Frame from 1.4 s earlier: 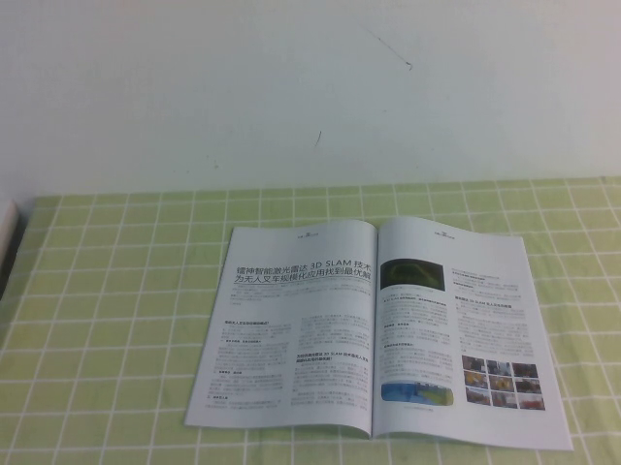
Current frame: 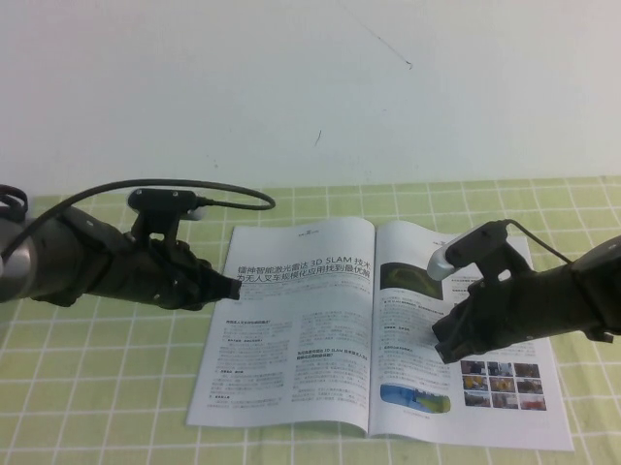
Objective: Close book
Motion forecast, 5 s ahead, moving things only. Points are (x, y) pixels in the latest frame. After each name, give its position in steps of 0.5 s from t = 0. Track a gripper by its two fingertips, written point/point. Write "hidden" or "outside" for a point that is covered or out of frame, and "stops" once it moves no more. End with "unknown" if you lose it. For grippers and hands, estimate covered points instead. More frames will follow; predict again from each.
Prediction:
magazine: (376, 333) (375, 330) (405, 330) (389, 330) (369, 329) (368, 329) (371, 329) (376, 329) (369, 330) (370, 330) (396, 329)
left gripper: (240, 284)/(238, 294) (243, 292)/(241, 302) (338, 296)/(338, 307) (350, 257)/(349, 269) (290, 248)/(288, 260) (255, 264)/(253, 276) (251, 278)/(249, 290) (252, 295)/(249, 307) (228, 296)/(224, 308) (236, 305)/(231, 317) (287, 314)/(284, 327)

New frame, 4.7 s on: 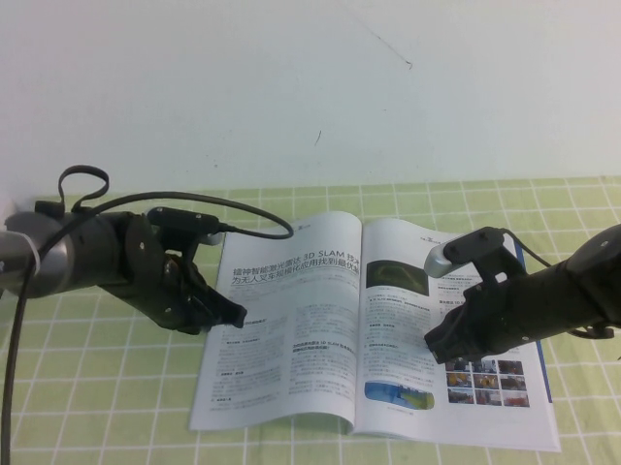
magazine: (372, 330) (412, 328) (416, 328) (379, 328) (369, 328) (369, 328) (368, 329) (367, 329) (378, 329) (405, 329) (425, 331)
left gripper: (245, 311)/(241, 324) (315, 317)/(313, 329) (370, 268)/(371, 286) (321, 248)/(320, 262) (251, 274)/(248, 287) (234, 299)/(230, 312) (250, 316)/(244, 328) (248, 322)/(242, 334) (252, 317)/(247, 330) (299, 316)/(297, 329) (347, 304)/(345, 317)
right gripper: (426, 337)/(436, 357) (426, 337)/(436, 357) (426, 337)/(435, 357) (426, 337)/(435, 356) (426, 337)/(435, 356) (426, 337)/(435, 356) (425, 337)/(434, 354) (425, 336)/(434, 354) (425, 336)/(434, 354) (425, 336)/(434, 354) (470, 291)/(481, 320)

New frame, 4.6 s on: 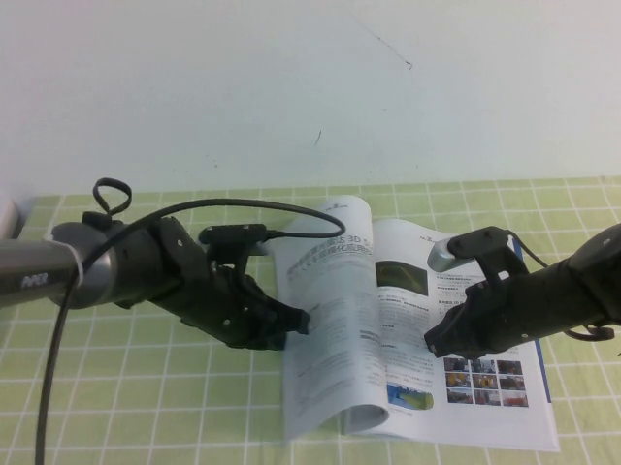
magazine: (410, 328) (428, 332) (446, 335) (457, 338) (458, 341) stops
left gripper: (309, 316)/(307, 329) (356, 301)/(355, 314) (404, 286)/(404, 299) (389, 255)/(393, 274) (280, 201)/(292, 234) (177, 194)/(196, 251) (127, 295)/(140, 397) (112, 295)/(127, 398) (64, 346)/(80, 443) (15, 441)/(29, 463) outside
right gripper: (425, 336)/(434, 354) (481, 280)/(493, 312) (537, 224)/(553, 270) (571, 190)/(589, 245) outside outside outside outside outside outside outside

